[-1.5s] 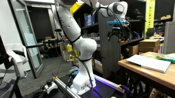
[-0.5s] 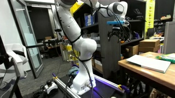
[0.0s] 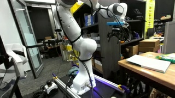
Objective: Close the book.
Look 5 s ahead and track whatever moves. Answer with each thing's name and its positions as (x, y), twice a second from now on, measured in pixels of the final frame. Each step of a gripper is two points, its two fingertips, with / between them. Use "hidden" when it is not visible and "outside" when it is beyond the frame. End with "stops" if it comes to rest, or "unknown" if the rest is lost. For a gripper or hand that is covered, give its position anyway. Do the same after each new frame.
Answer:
gripper: (117, 44)/(109, 42) (102, 51)/(95, 49) (102, 51)/(95, 49) (102, 51)/(95, 49) (102, 51)/(96, 49) (103, 51)/(97, 48) (107, 50)/(101, 48) (109, 49)/(103, 48) (112, 49)/(106, 47) (112, 49)/(106, 49) (113, 51)/(108, 51)

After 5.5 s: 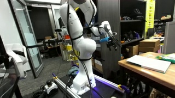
gripper: (116, 51)/(111, 51) (117, 49)/(112, 50) (118, 51)/(113, 51) (118, 51)/(113, 51) (119, 50)/(114, 51) (110, 54)/(105, 53) (104, 54)/(100, 53) (104, 54)/(100, 53) (106, 54)/(102, 54) (109, 54)/(105, 54) (110, 53)/(106, 54)

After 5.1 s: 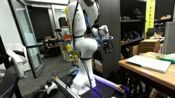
gripper: (110, 53)/(106, 54) (110, 53)/(106, 54) (110, 53)/(107, 53) (115, 51)/(113, 51) (120, 51)/(118, 51) (122, 52)/(120, 51) (123, 53)/(121, 53) (126, 54)/(124, 54) (128, 55)/(127, 56) (129, 56)/(126, 57) (129, 56)/(126, 57)

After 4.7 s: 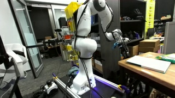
gripper: (129, 56)/(126, 57) (129, 56)/(126, 57) (129, 56)/(126, 57) (129, 56)/(126, 57) (128, 56)/(126, 57) (126, 55)/(124, 56) (129, 55)/(127, 56) (132, 56)/(130, 57) (136, 55)/(133, 57) (133, 56)/(130, 58) (133, 56)/(129, 57)

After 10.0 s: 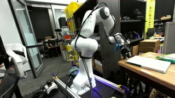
green hardcover book with white pages: (148, 63) (148, 63) (150, 63) (152, 63) (153, 63) (154, 63) (156, 64) (156, 64) (156, 64) (157, 63) (159, 62)
gripper: (131, 56)/(128, 59) (131, 57)/(129, 60) (133, 56)/(130, 60) (137, 55)/(135, 58) (141, 55)/(139, 58) (141, 55)/(139, 58) (141, 55)/(139, 58) (140, 56)/(138, 58) (141, 54)/(138, 56) (146, 53)/(145, 54) (155, 52)/(155, 52)

